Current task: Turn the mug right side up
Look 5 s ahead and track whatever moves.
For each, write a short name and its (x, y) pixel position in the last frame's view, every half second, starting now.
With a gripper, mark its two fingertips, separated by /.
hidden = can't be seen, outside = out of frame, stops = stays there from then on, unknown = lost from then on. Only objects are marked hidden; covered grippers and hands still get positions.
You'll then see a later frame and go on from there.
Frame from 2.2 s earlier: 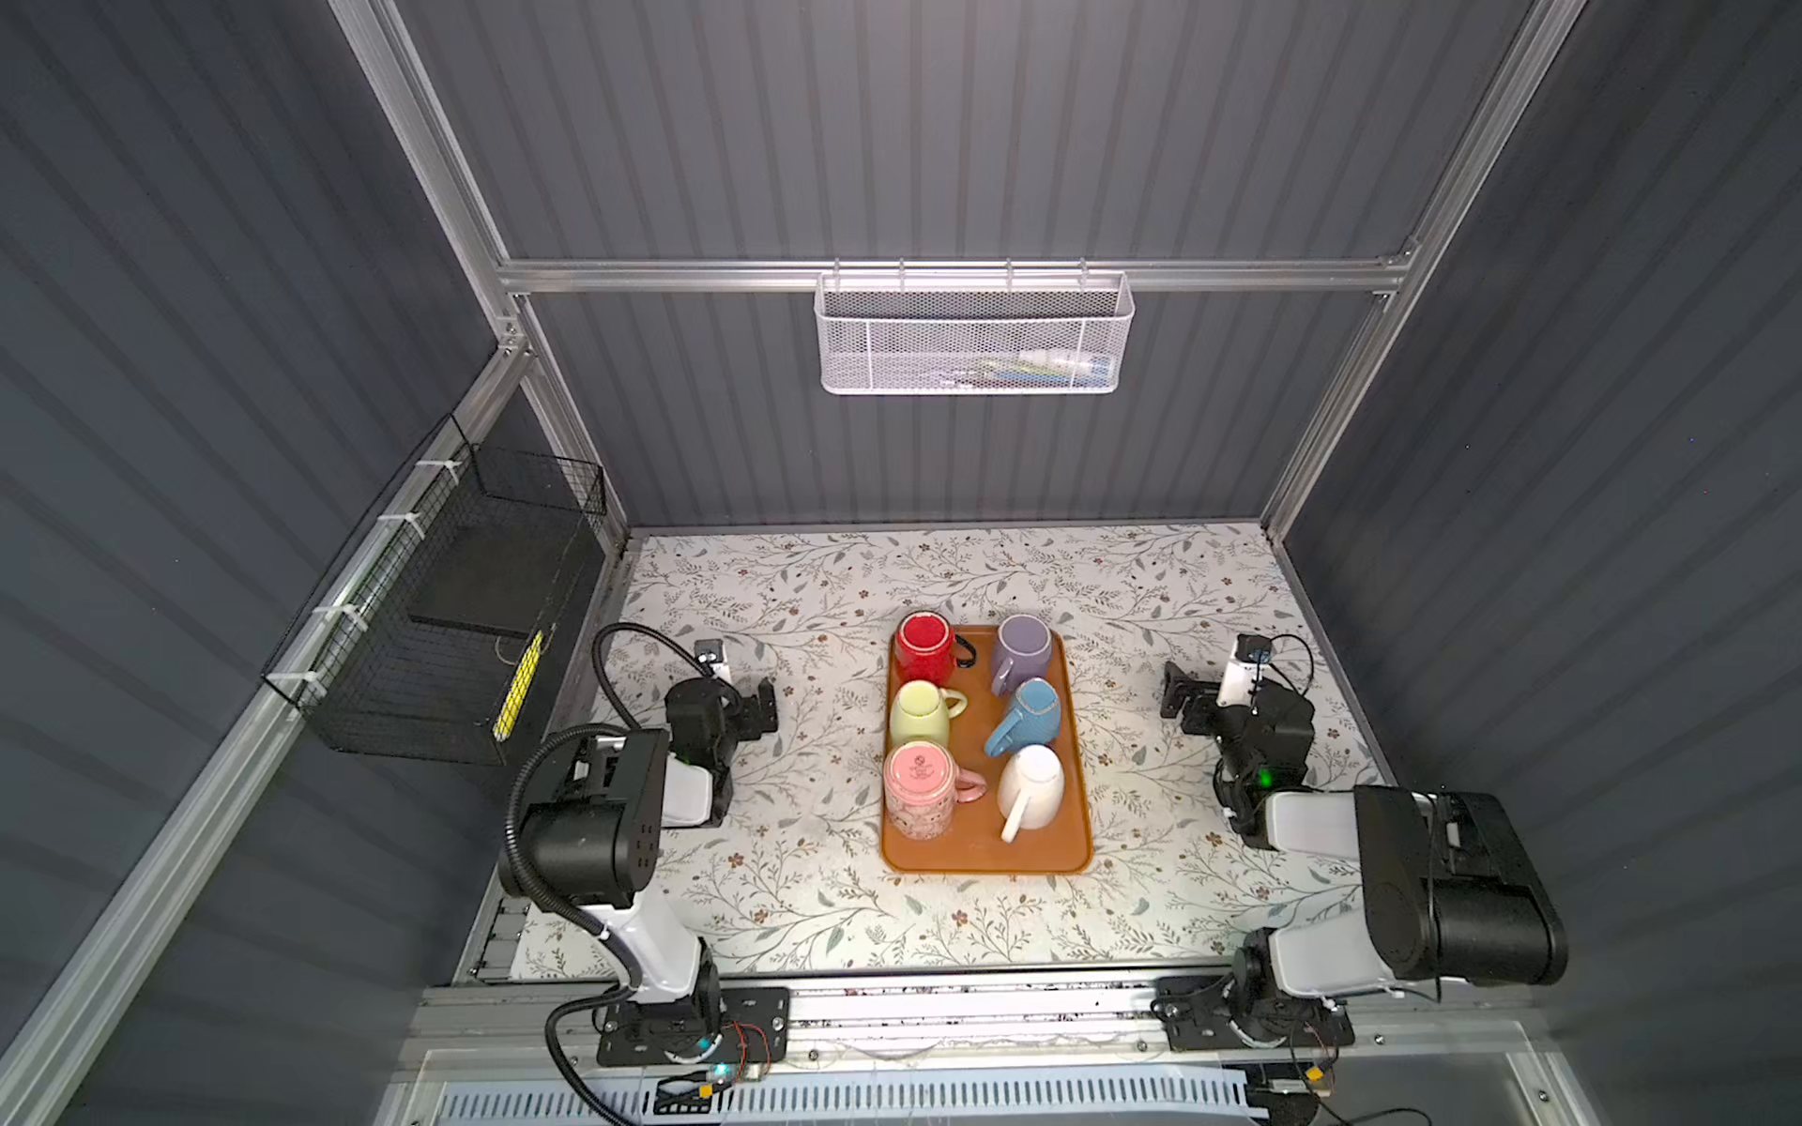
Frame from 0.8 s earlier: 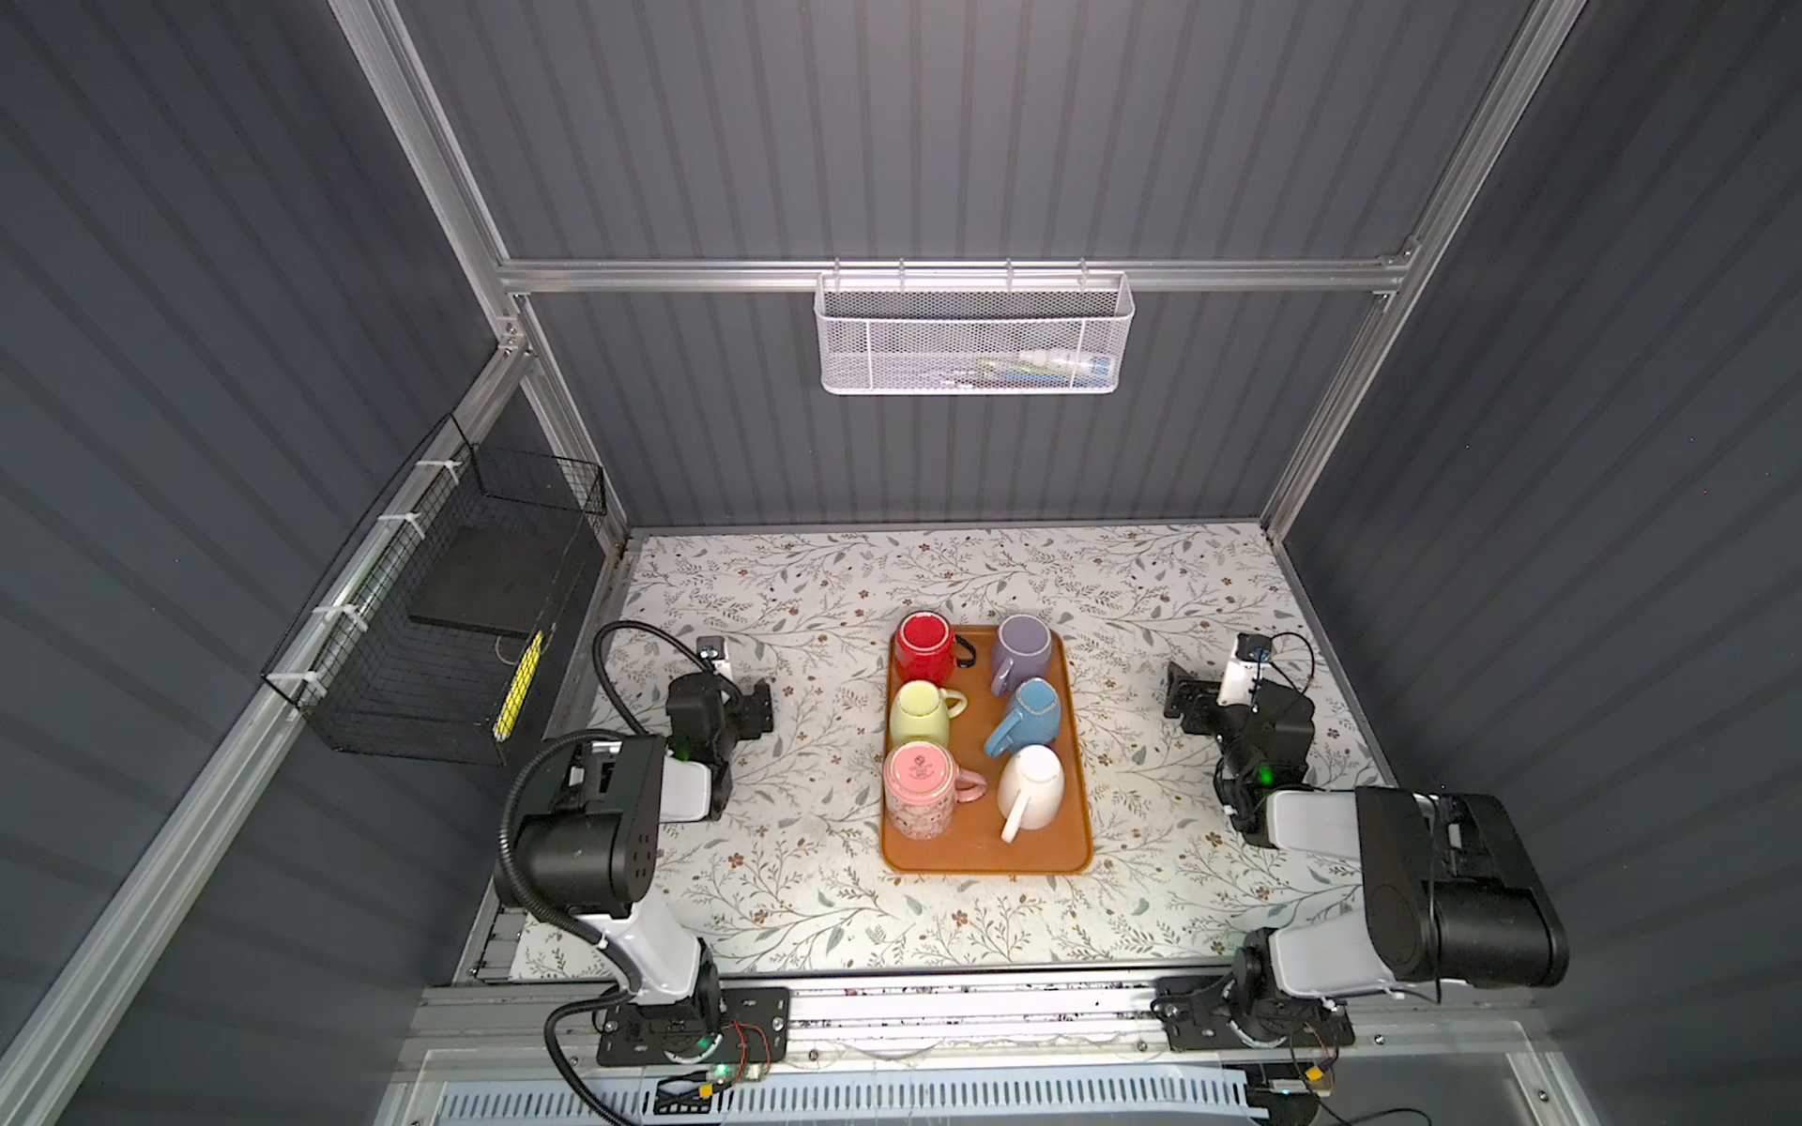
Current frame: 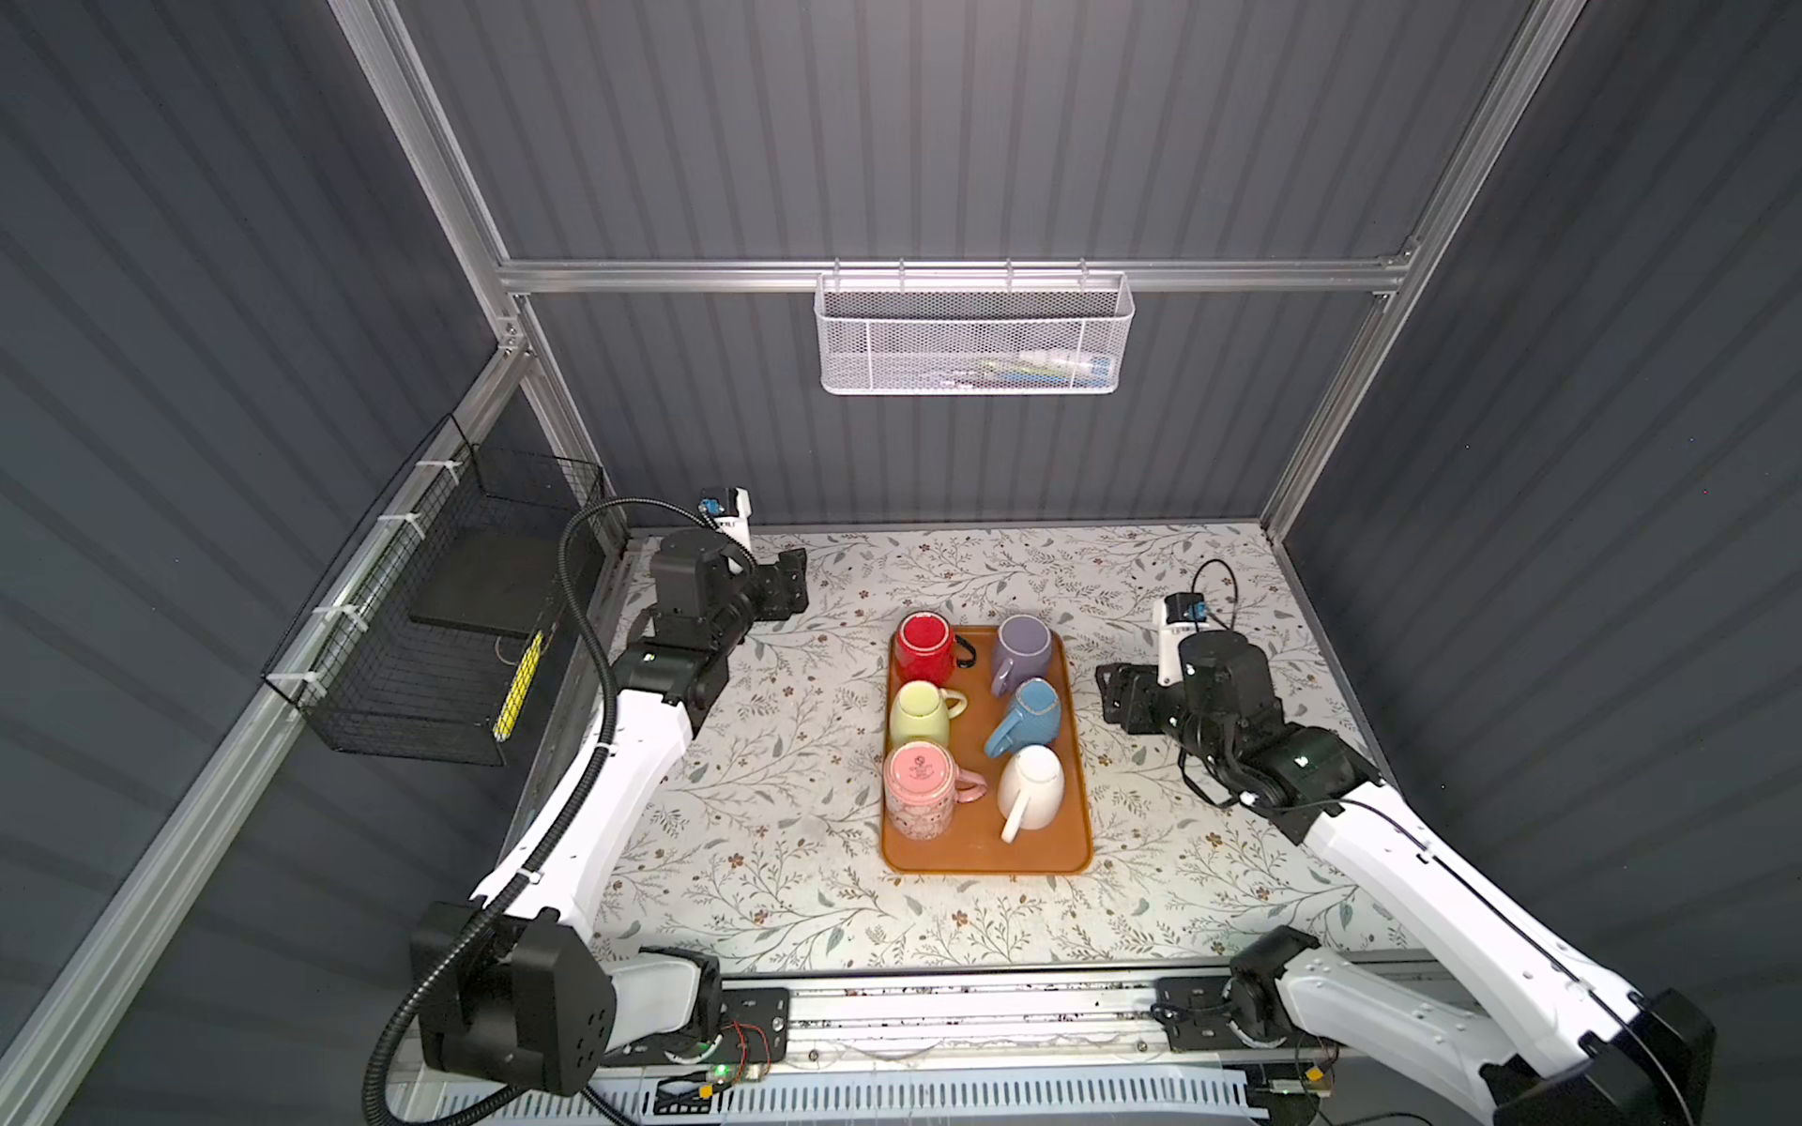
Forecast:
robot's left gripper: (745, 558)/(804, 556) (810, 619)/(859, 633) stops
robot's right gripper: (1100, 671)/(1153, 672) (1050, 765)/(1102, 768) (1015, 801)/(1063, 807) (1014, 807)/(1057, 812) (1027, 811)/(1068, 816) (1034, 822)/(1069, 822) (1028, 826)/(1058, 824) (1041, 823)/(1054, 823) (1055, 824)/(1063, 823) (1062, 816)/(1070, 815) (1070, 809)/(1078, 809)

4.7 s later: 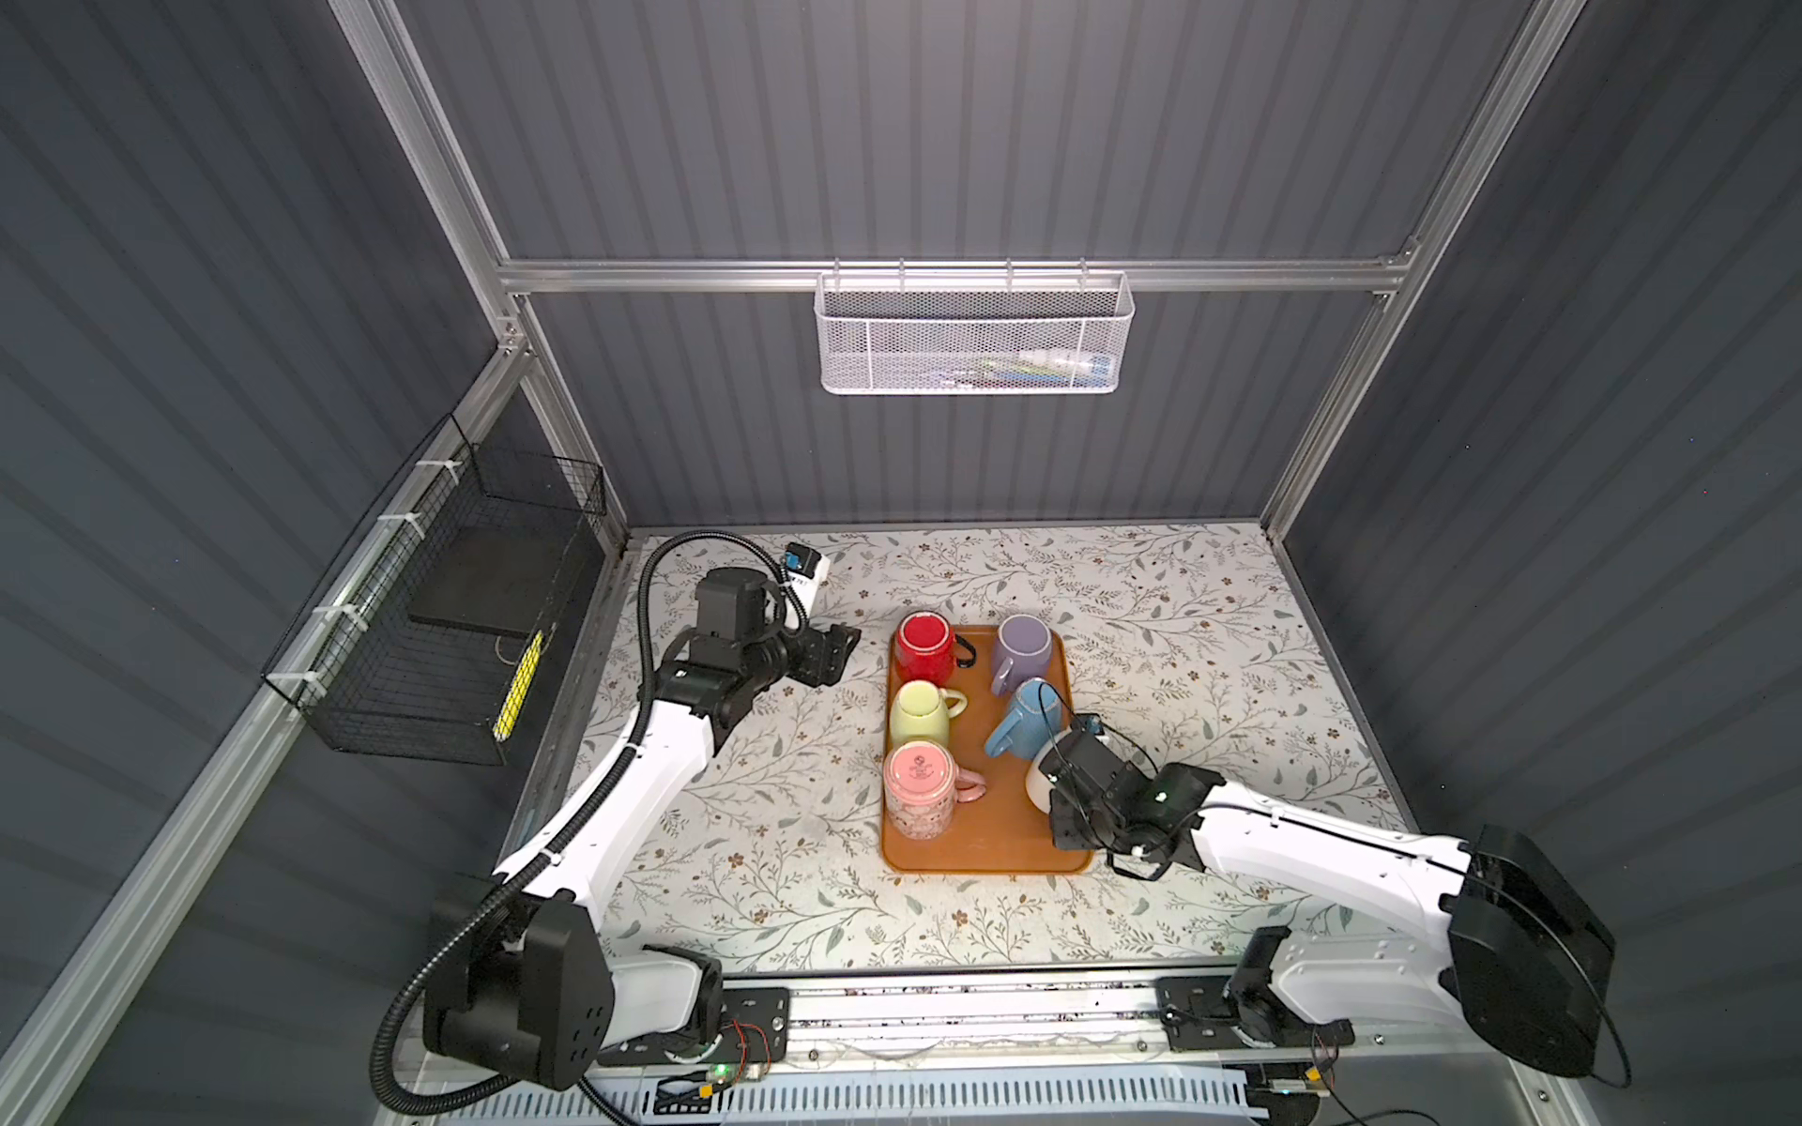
white mug: (1056, 780) (1062, 766) (1078, 746) (1095, 704) (1070, 636) (1033, 602) (1014, 571) (998, 577) (988, 574) stops
robot's left gripper: (811, 617)/(858, 635) (814, 618)/(860, 636) (821, 615)/(866, 630) (844, 603)/(885, 618) (888, 593)/(917, 613) (915, 585)/(938, 602) (940, 589)/(959, 603) (966, 582)/(979, 594) (974, 576)/(980, 583) stops
robot's right gripper: (1065, 813)/(1073, 812) (1072, 804)/(1080, 804) (1084, 786)/(1092, 786) (1097, 742)/(1104, 742) (1068, 677)/(1075, 676) (1028, 643)/(1034, 641) (1004, 614)/(1008, 613) (987, 621)/(991, 620) (979, 619)/(982, 618) stops

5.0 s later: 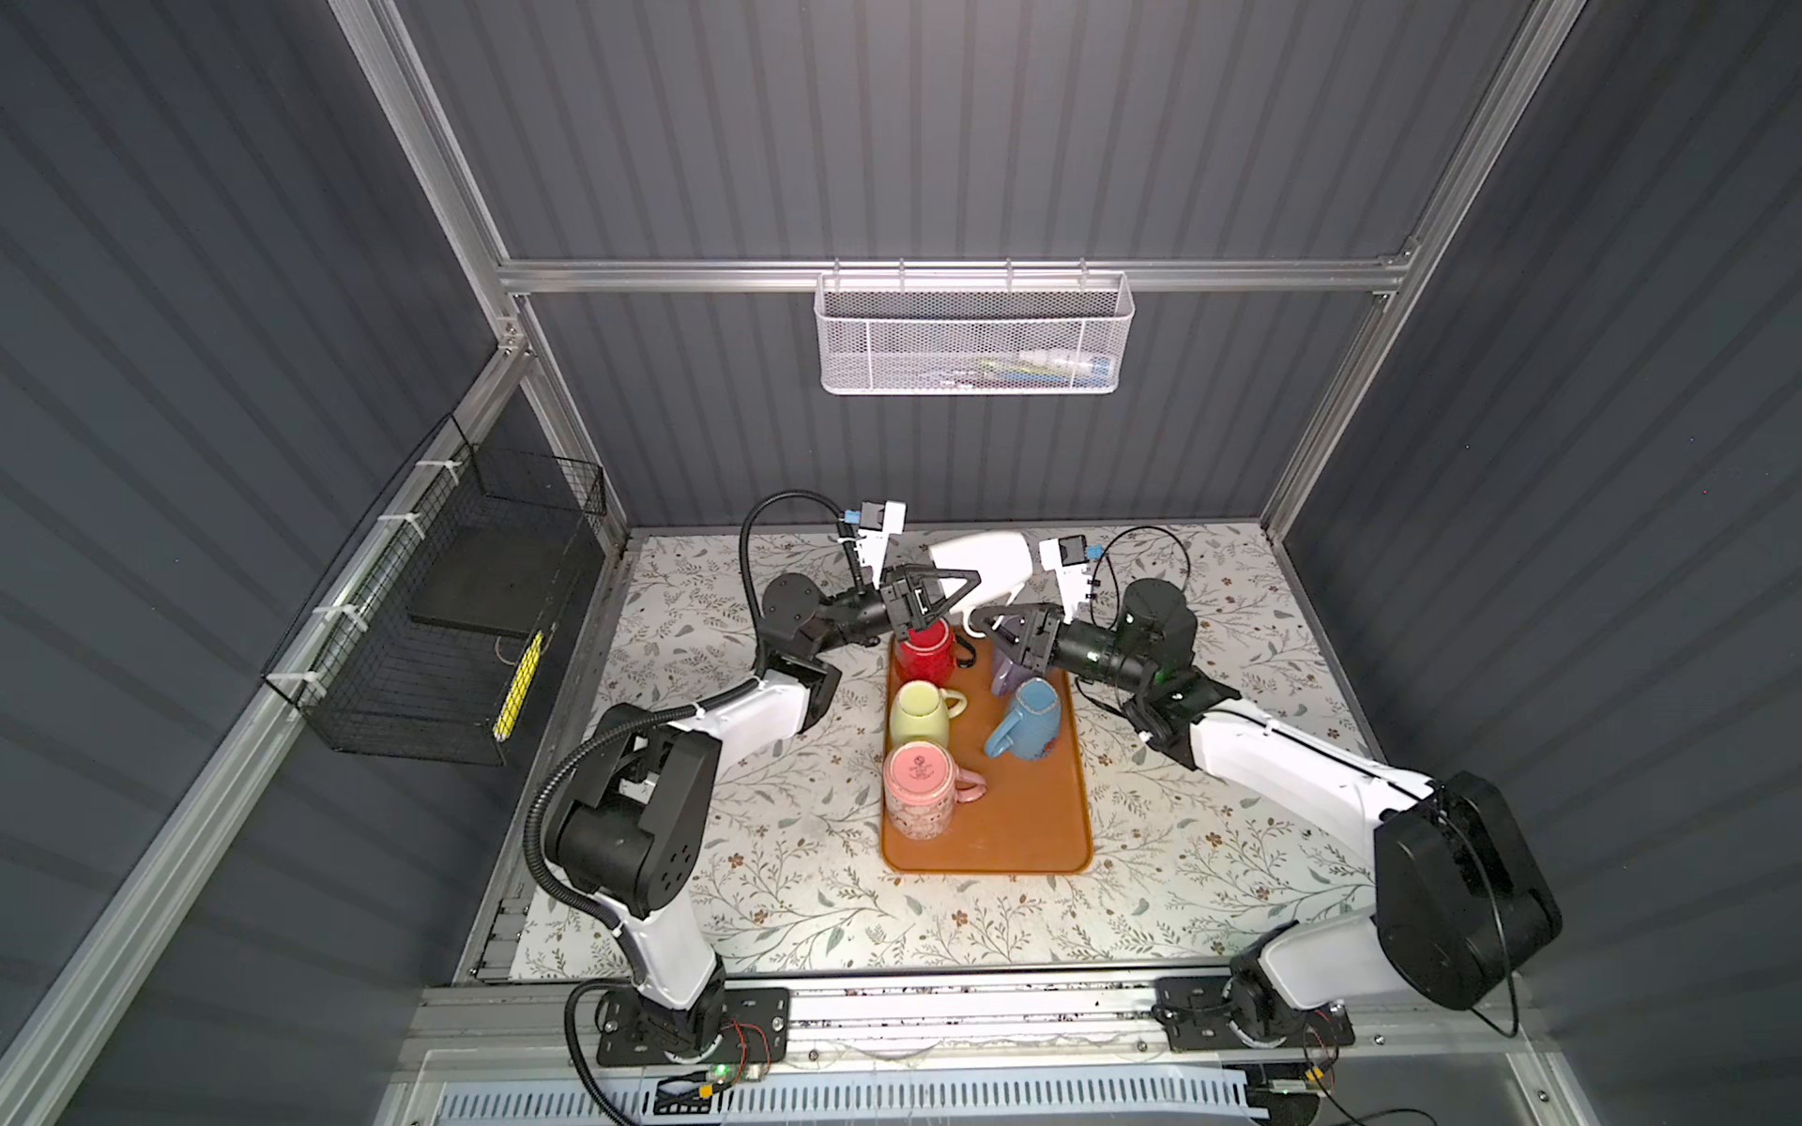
white mug: (980, 571) (977, 576) (952, 584) (885, 593) (818, 602) (791, 605) (788, 600) (772, 588) (748, 588) stops
robot's left gripper: (979, 575)/(980, 575) (980, 578)/(981, 578) (963, 582)/(964, 582) (908, 560)/(910, 560) (825, 588)/(828, 588) (813, 592)/(817, 593) (806, 587)/(810, 588) (796, 580)/(800, 581) (772, 588)/(775, 588) (758, 593)/(761, 593) (758, 594)/(761, 594)
robot's right gripper: (972, 617)/(979, 615) (972, 619)/(981, 615) (982, 618)/(994, 617) (1036, 545)/(1061, 562) (1097, 490)/(1110, 524) (1095, 498)/(1101, 531) (1063, 560)/(1076, 584) (1055, 592)/(1074, 611) (1066, 652)/(1092, 663) (1059, 669)/(1087, 679) (1057, 670)/(1084, 680)

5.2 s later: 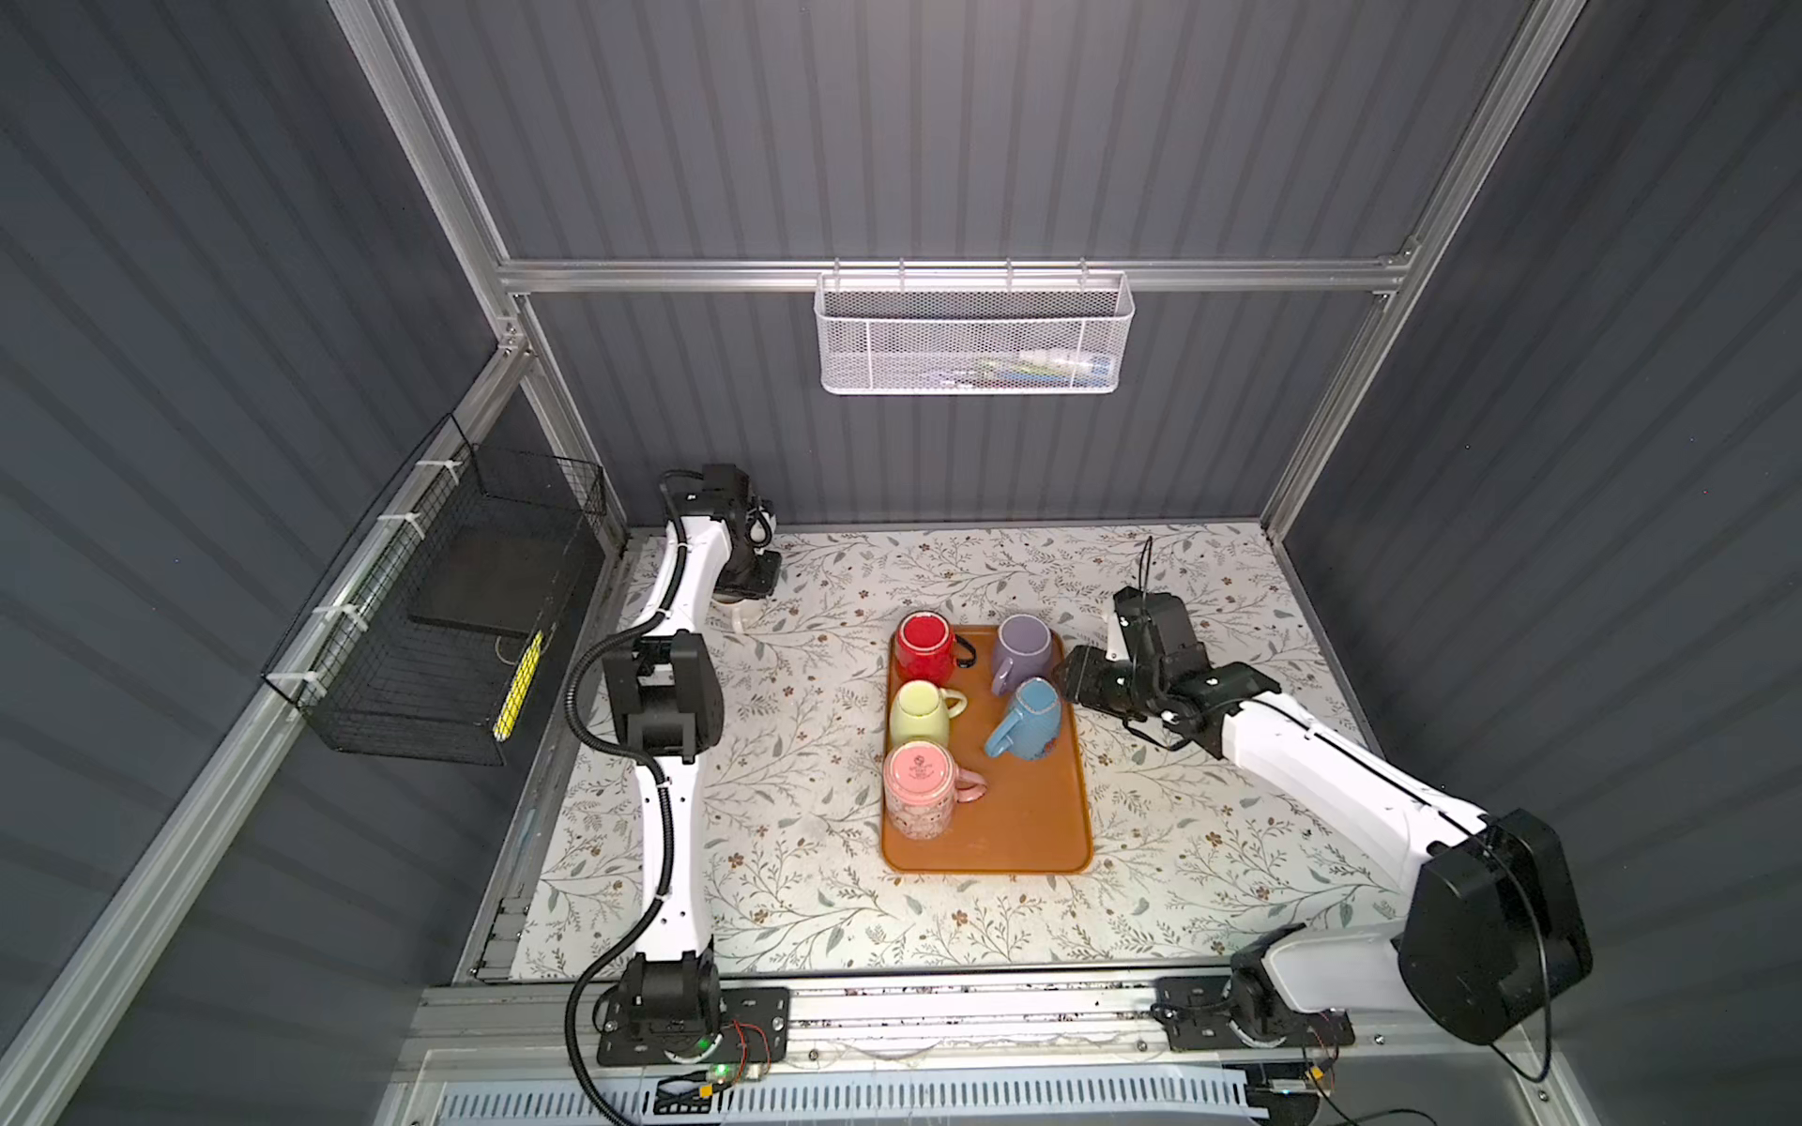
robot's left gripper: (757, 594)/(760, 594) (750, 584)/(760, 586) (749, 582)/(761, 584) (746, 574)/(764, 577) (745, 565)/(766, 568) (747, 493)/(772, 498) (809, 558)/(833, 566) (846, 664)/(868, 675) (879, 739)/(899, 748) (892, 764)/(909, 772) (893, 773)/(907, 778)
robot's right gripper: (1055, 673)/(1083, 682) (1053, 675)/(1081, 684) (1052, 676)/(1080, 685) (1052, 675)/(1080, 685) (1050, 671)/(1078, 679) (1048, 669)/(1078, 673) (1035, 676)/(1067, 669) (990, 716)/(1019, 698) (980, 738)/(1007, 719) (970, 764)/(996, 743) (974, 778)/(999, 757)

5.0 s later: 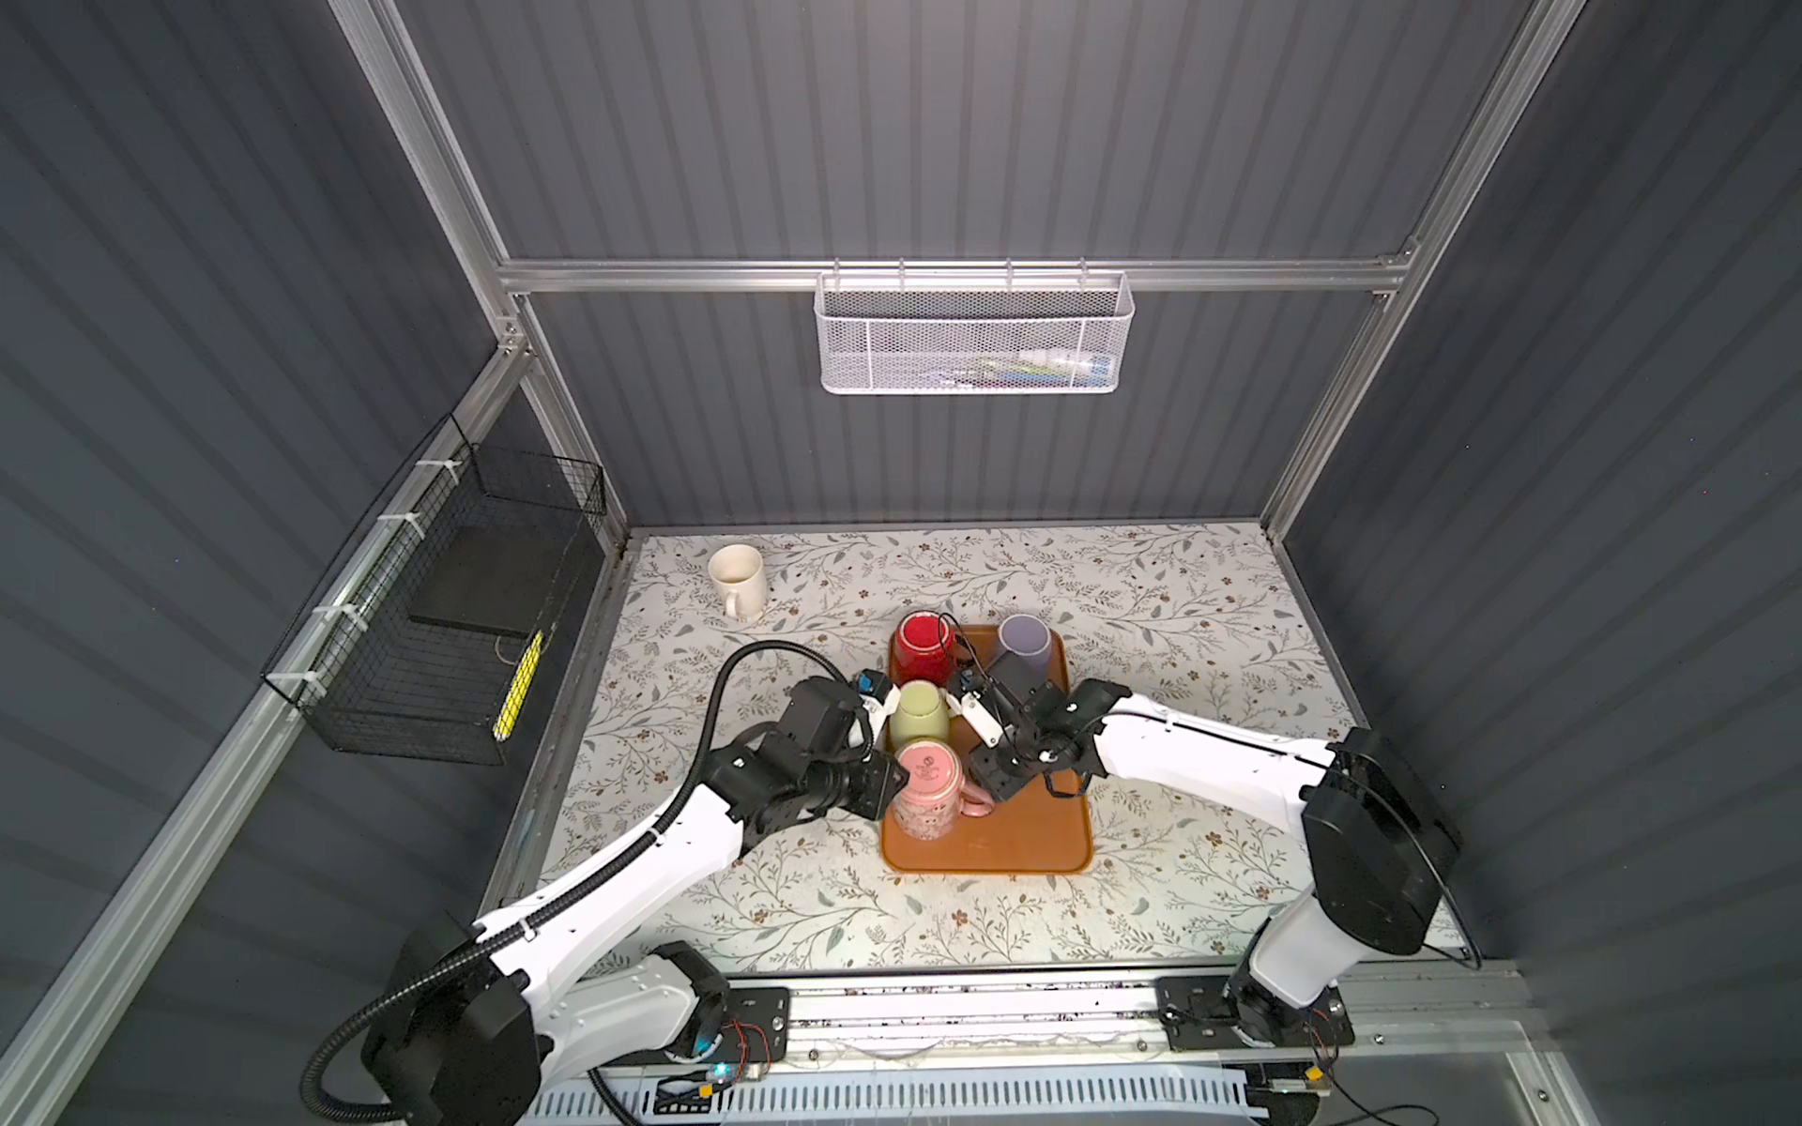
robot's left gripper: (893, 773)/(907, 778) (908, 744)/(922, 748) (915, 723)/(928, 726) (889, 710)/(911, 715) (855, 776)/(865, 778) (883, 776)/(890, 777) (891, 769)/(897, 770) (894, 740)/(900, 741) (807, 712)/(814, 711) (774, 727)/(780, 724) (789, 732)/(801, 728)
robot's right gripper: (974, 778)/(999, 757) (982, 803)/(1009, 788) (970, 822)/(999, 809) (1003, 772)/(1031, 760) (991, 774)/(1017, 757) (970, 768)/(996, 752) (970, 783)/(997, 768) (977, 799)/(1005, 785) (986, 832)/(1016, 813) (943, 842)/(973, 819) (936, 837)/(966, 817)

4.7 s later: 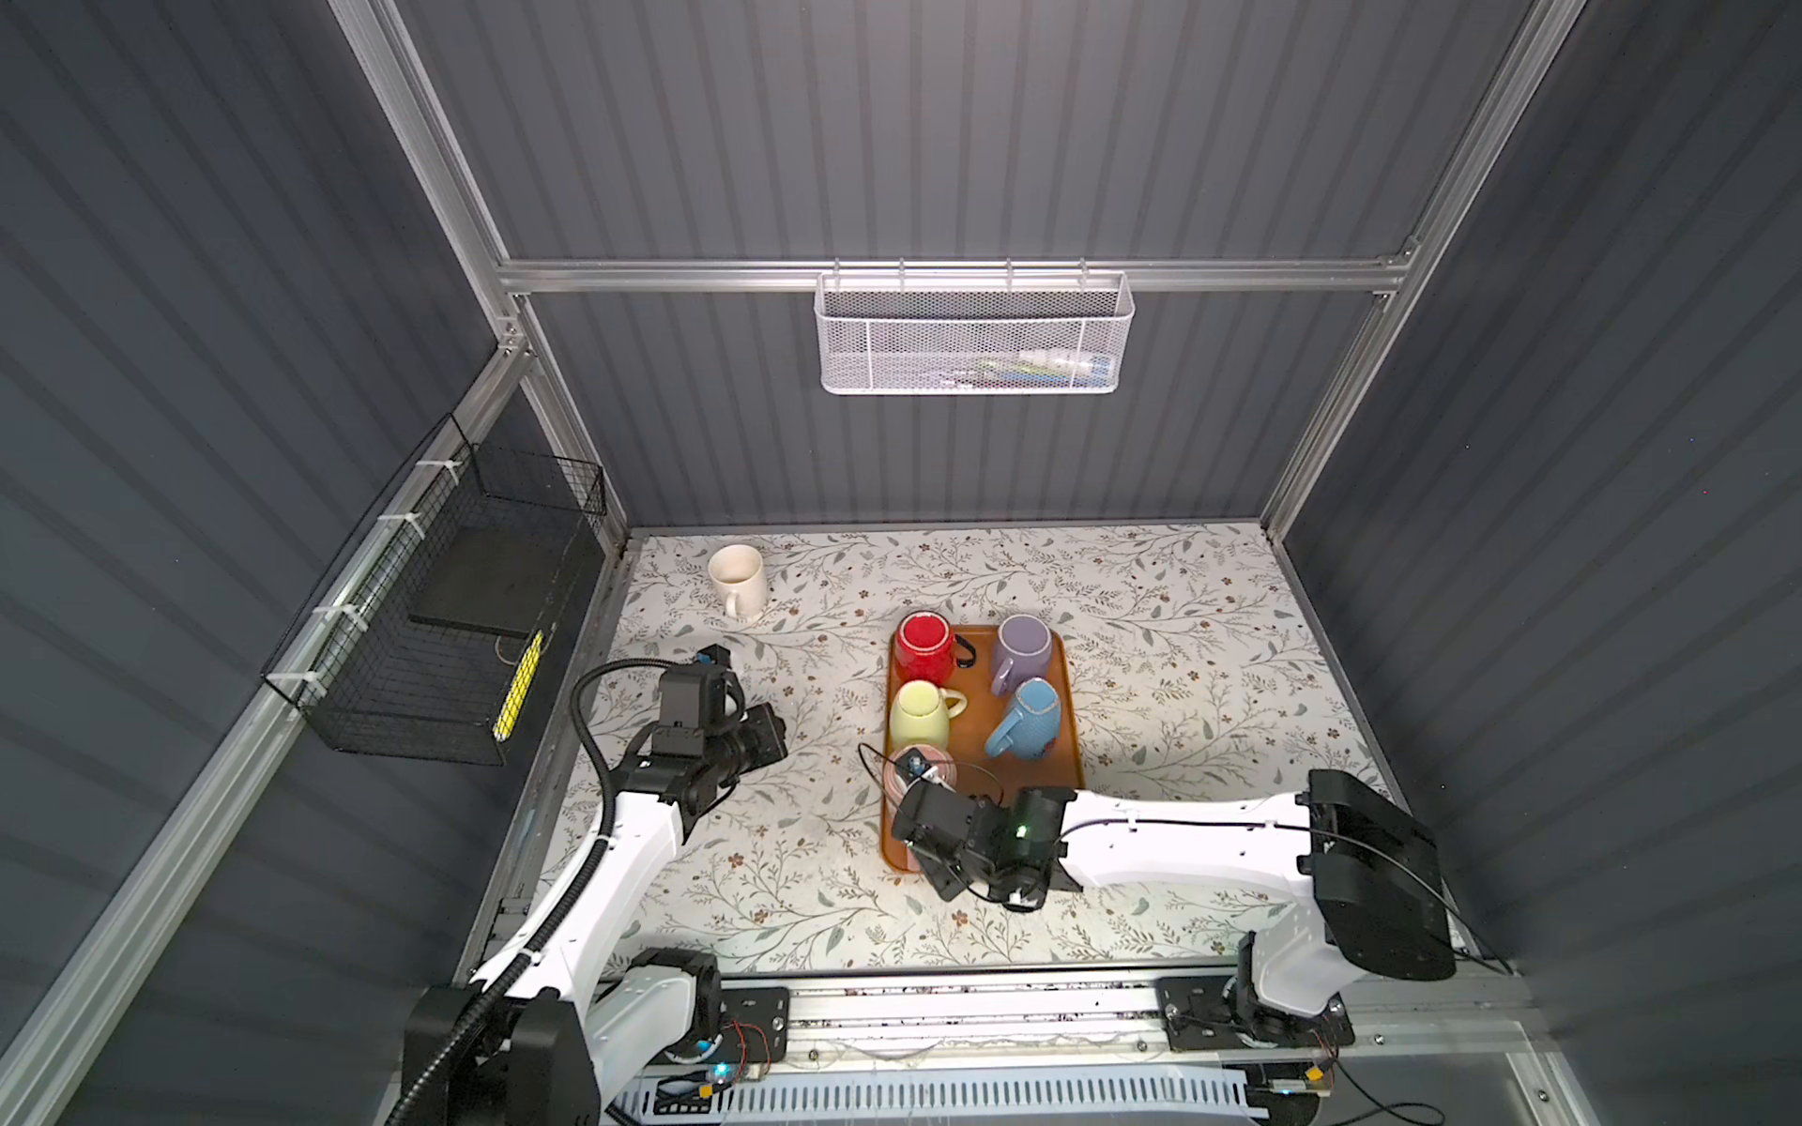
pink mug: (921, 794) (921, 797) (921, 797) (921, 797) (921, 797) (922, 794) (923, 792) (924, 789) (914, 772) (908, 741) (913, 703)
robot's left gripper: (777, 728)/(784, 725) (823, 759)/(839, 757) (862, 800)/(880, 803) (892, 850)/(917, 859) (897, 836)/(930, 846) (896, 842)/(925, 851) (902, 844)/(921, 850) (902, 841)/(913, 845) (896, 826)/(906, 829) (880, 798)/(891, 801) (899, 745)/(910, 748)
robot's right gripper: (923, 850)/(953, 826) (970, 792)/(999, 775) (1006, 739)/(1035, 726) (1015, 719)/(1046, 708) stops

